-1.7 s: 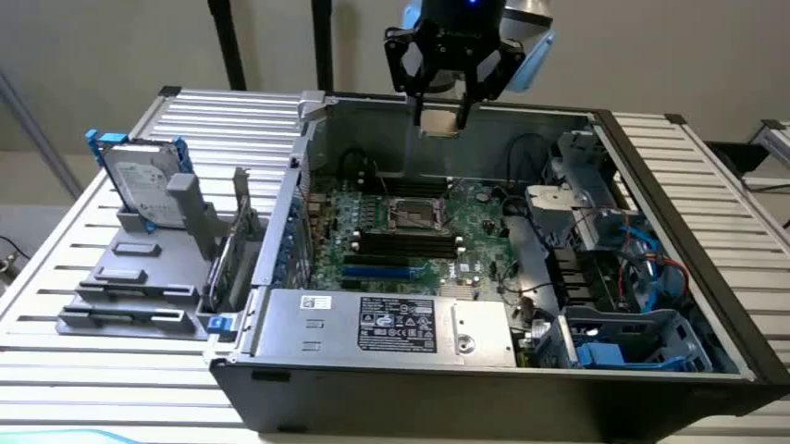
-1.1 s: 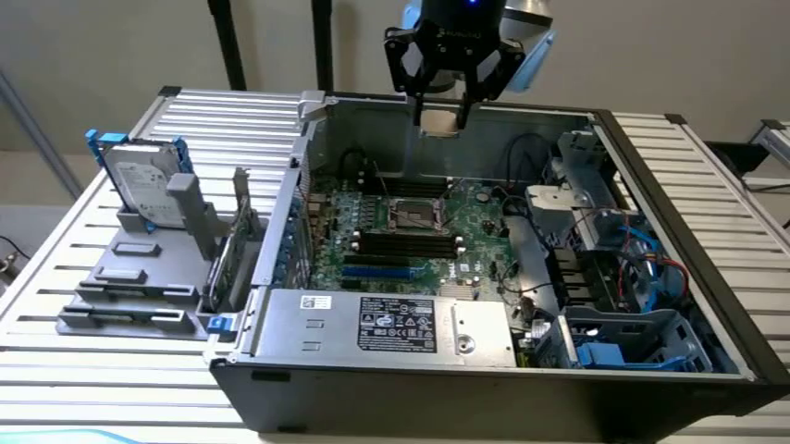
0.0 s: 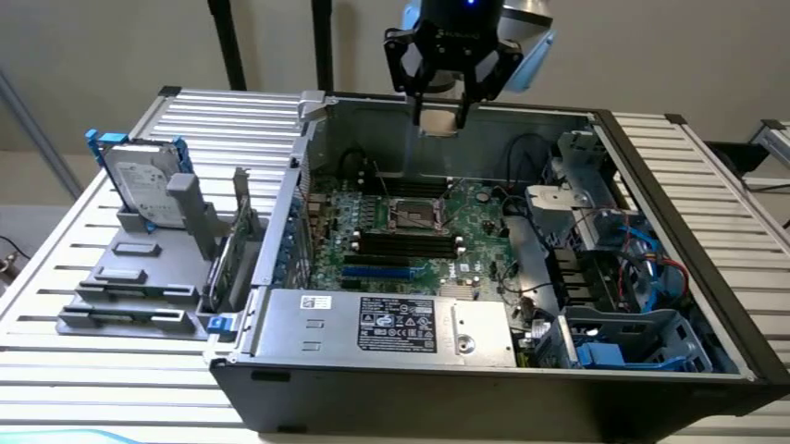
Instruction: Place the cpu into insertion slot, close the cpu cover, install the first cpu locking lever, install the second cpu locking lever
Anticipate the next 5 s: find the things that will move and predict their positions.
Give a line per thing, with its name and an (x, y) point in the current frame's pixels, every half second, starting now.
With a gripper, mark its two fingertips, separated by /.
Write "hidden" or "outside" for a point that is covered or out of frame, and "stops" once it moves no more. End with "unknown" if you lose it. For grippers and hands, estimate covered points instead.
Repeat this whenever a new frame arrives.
gripper: (456, 124)/(418, 120) (453, 121)/(417, 117) (451, 119)/(415, 116) (449, 123)/(414, 120) (448, 126)/(414, 123) (446, 127)/(412, 124) (444, 129)/(410, 125) (444, 132)/(411, 126) (444, 135)/(411, 128) stops

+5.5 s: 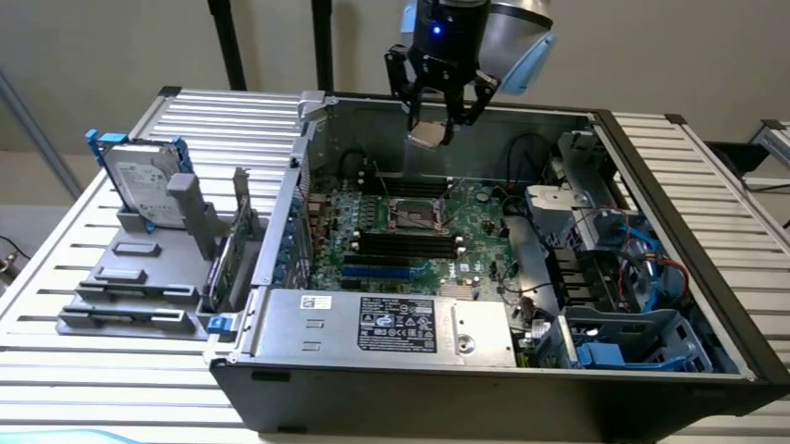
square metallic CPU chip: (427, 134) (427, 137) (427, 138) (427, 140) (427, 141) (427, 143) (427, 144) (427, 146) stops
gripper: (444, 142)/(414, 131) (444, 145)/(415, 132) (444, 147)/(417, 133) (444, 149)/(418, 134) (443, 151)/(420, 135) (443, 154)/(421, 136) (442, 156)/(423, 138) (441, 158)/(425, 139) (440, 160)/(426, 141) stops

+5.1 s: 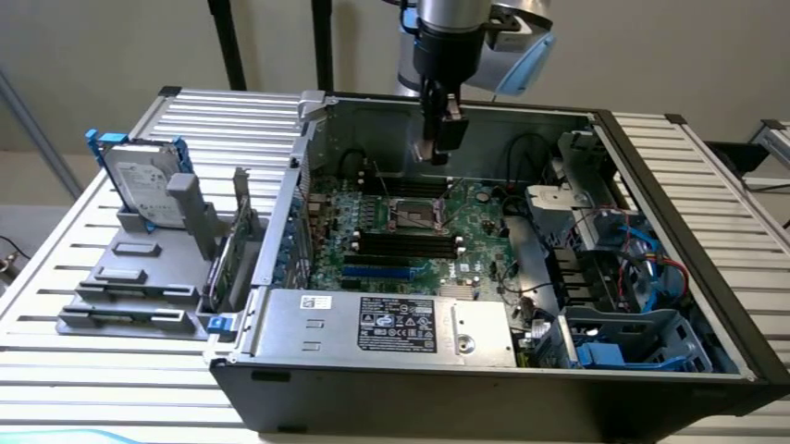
square metallic CPU chip: (430, 150) (430, 153) (430, 157) (429, 162) (427, 167) (426, 172) (426, 177) (425, 182) (424, 187) (423, 192) (422, 197)
gripper: (438, 164)/(430, 144) (437, 166)/(432, 146) (436, 169)/(433, 149) (433, 177)/(430, 157) (427, 182)/(425, 161) (426, 187)/(424, 166) (425, 192)/(423, 172) (425, 198)/(423, 176) (424, 203)/(422, 181) (423, 207)/(421, 186) (422, 212)/(420, 191)

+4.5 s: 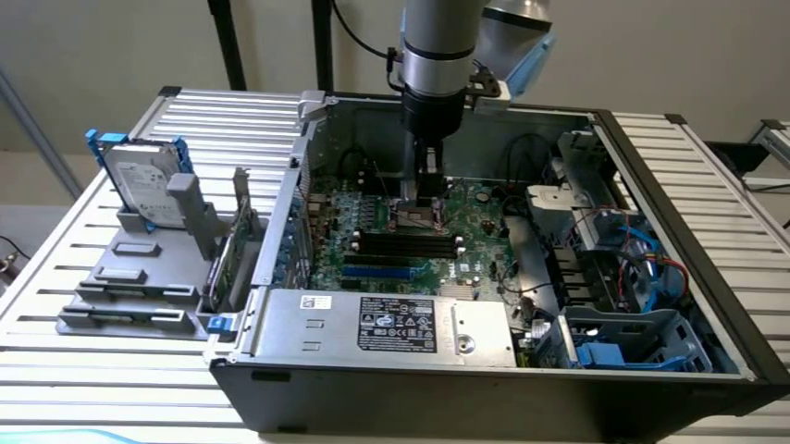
square metallic CPU chip: (423, 192) (422, 197) (421, 201) (421, 203) (420, 205) (420, 207) stops
gripper: (423, 207)/(421, 186) (422, 212)/(420, 191) (421, 217)/(419, 196) (420, 221)/(419, 200) (419, 225)/(417, 204) stops

